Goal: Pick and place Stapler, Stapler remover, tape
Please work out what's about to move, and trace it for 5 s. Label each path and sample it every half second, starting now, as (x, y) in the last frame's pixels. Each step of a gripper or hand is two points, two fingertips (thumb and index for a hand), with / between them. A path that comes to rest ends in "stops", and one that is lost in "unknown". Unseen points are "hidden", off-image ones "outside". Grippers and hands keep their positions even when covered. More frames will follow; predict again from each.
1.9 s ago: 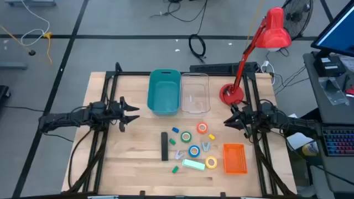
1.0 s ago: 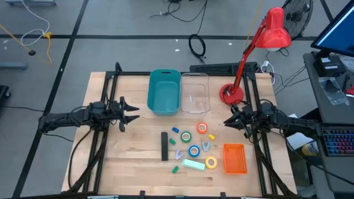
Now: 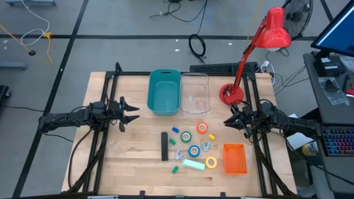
robot's left gripper: (140, 109)/(140, 116) (140, 109)/(140, 116) (140, 110)/(140, 116) (139, 107)/(139, 114) (138, 115)/(136, 121) (158, 128)/(156, 132) (164, 130)/(167, 132) (163, 140)/(169, 141) (161, 142)/(168, 142) (161, 138)/(168, 139) (162, 132)/(172, 134)
robot's right gripper: (225, 125)/(224, 123) (225, 124)/(224, 123) (226, 122)/(225, 121) (228, 118)/(227, 116) stops

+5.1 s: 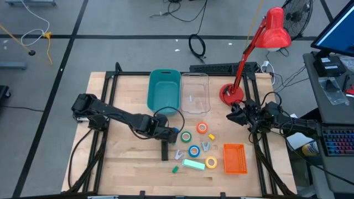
robot's left gripper: (162, 132)/(172, 135) (157, 136)/(168, 137) (161, 135)/(172, 137) (161, 139)/(172, 141) (159, 135)/(170, 137) (158, 134)/(169, 135) (156, 135)/(167, 137) (154, 139)/(165, 138) (156, 138)/(166, 137) (155, 139)/(164, 138) (156, 138)/(162, 137)

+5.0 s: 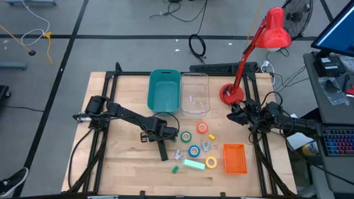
black stapler: (161, 146) (161, 146) (161, 143) (162, 140) (163, 140) (165, 136) (165, 125) (166, 104) (161, 86) (159, 82) (162, 85)
human hand: outside outside (14, 23)/(21, 28) outside outside outside outside (56, 13)/(58, 16) (62, 14)/(66, 16) (84, 18)/(87, 20) outside
robot's left gripper: (156, 138)/(162, 137) (157, 138)/(162, 137) (159, 134)/(165, 133) (158, 131)/(164, 131) (161, 132)/(166, 131) (163, 126)/(169, 125) (163, 116)/(168, 115) (166, 96)/(170, 94) (158, 78)/(162, 75) (156, 75)/(160, 72) (161, 82)/(165, 80)

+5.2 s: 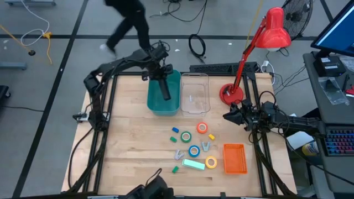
black stapler: (163, 87) (160, 91) (161, 93) (162, 95) stops
robot's left gripper: (160, 80)/(165, 78) (157, 83)/(162, 83) (158, 86)/(163, 87) (158, 87)/(164, 88) (160, 88)/(165, 89) (160, 90)/(169, 90) (170, 76)/(178, 75) (169, 81)/(176, 85) (176, 90)/(183, 97) (183, 109)/(189, 116) (177, 113)/(181, 120)
robot's right gripper: (224, 117)/(223, 116) (224, 117)/(223, 116) (224, 117)/(223, 116) (224, 117)/(223, 116) (224, 117)/(223, 116) (224, 117)/(223, 116) (224, 117)/(223, 117) (224, 118)/(223, 117) (228, 120)/(227, 119) (223, 123)/(222, 122) (218, 130)/(217, 128)

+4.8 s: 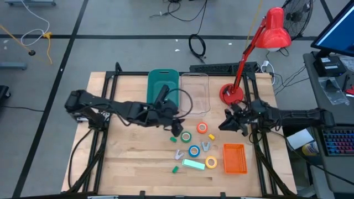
robot's left gripper: (180, 112)/(185, 119) (171, 116)/(175, 122) (158, 114)/(161, 120) (150, 114)/(153, 121) (150, 114)/(153, 120) (150, 113)/(153, 120) (145, 110)/(147, 117) (142, 114)/(143, 121) stops
robot's right gripper: (220, 129)/(219, 128) (217, 132)/(217, 131) (214, 138)/(215, 136) (212, 139)/(215, 136) (212, 142)/(214, 139) (211, 137)/(213, 134) (214, 133)/(217, 130) (215, 134)/(218, 130) (212, 135)/(216, 131) (211, 137)/(214, 134) (211, 139)/(215, 136)

